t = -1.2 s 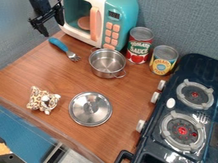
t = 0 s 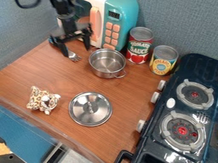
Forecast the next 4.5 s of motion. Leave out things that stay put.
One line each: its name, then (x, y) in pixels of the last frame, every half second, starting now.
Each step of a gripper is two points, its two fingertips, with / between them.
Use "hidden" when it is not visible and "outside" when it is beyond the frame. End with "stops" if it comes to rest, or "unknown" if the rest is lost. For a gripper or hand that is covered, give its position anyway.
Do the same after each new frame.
small steel pot: (107, 63) (107, 63) (108, 64) (110, 65) (111, 66) (87, 59) (46, 56) (18, 67) (11, 74) (10, 78)
black robot gripper: (67, 56)/(88, 50) (78, 66)/(99, 62) (86, 71)/(103, 70) (91, 71)/(98, 70) (92, 71)/(97, 70) (67, 64)/(72, 63) (24, 63)/(29, 62) (4, 73)/(5, 72) (0, 80)/(0, 78) (0, 85)/(0, 82)

